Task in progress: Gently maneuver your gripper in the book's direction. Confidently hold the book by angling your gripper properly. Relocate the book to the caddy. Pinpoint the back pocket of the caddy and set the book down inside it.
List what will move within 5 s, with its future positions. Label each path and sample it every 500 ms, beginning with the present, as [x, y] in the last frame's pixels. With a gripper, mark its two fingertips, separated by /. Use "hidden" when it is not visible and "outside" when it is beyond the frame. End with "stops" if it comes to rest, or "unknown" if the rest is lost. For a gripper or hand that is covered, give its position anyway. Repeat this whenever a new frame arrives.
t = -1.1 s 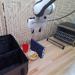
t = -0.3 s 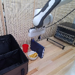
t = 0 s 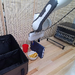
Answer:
dark blue book: [37, 48] [37, 48] [37, 48] [37, 48] [36, 46] [37, 38] [37, 32] [37, 27] [35, 23] [31, 22] [24, 22]
gripper: [39, 42]/[34, 44] [39, 45]/[34, 47] [39, 45]/[35, 47] [37, 46]/[35, 47] [36, 42]/[35, 43] [37, 35]/[35, 35] [37, 27]/[35, 27] [39, 22]/[37, 22] [39, 20]/[37, 20] [34, 20]/[32, 19] [27, 19]/[25, 19]

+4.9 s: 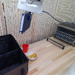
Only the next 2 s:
dark blue book: [26, 22] [18, 21] [11, 19] [7, 22] [3, 27]
gripper: [29, 20]/[27, 19] [21, 18]/[19, 17] [14, 15]/[12, 14] [11, 18]/[9, 17] [6, 24]/[4, 23]

